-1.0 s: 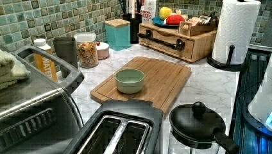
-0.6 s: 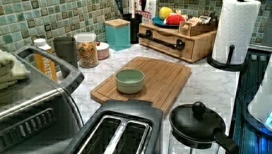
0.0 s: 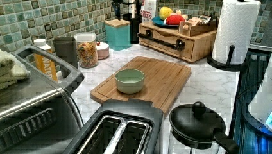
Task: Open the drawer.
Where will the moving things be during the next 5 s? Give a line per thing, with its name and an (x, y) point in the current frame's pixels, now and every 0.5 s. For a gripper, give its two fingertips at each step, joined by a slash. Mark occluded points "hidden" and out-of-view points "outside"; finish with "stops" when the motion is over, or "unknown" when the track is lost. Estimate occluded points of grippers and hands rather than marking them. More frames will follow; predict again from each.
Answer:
robot gripper: (119, 20)/(139, 17) (132, 26)/(150, 23) (143, 33)/(159, 29) (144, 34)/(159, 29) (141, 35)/(155, 30) (144, 37)/(157, 31) (145, 38)/(159, 33) (145, 43)/(159, 37) (147, 50)/(159, 43) (150, 57)/(163, 50) (148, 57)/(162, 49)

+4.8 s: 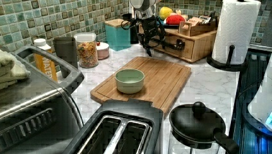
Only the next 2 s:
wooden drawer with black handle: (166, 42) (165, 43) (163, 44) (160, 45) (158, 46)
green bowl: (130, 81) (130, 81) (129, 82) (133, 85) (135, 86)
robot gripper: (151, 57)/(164, 49) (145, 57)/(158, 50) (140, 57)/(153, 52) (130, 59)/(145, 54) (124, 60)/(139, 56)

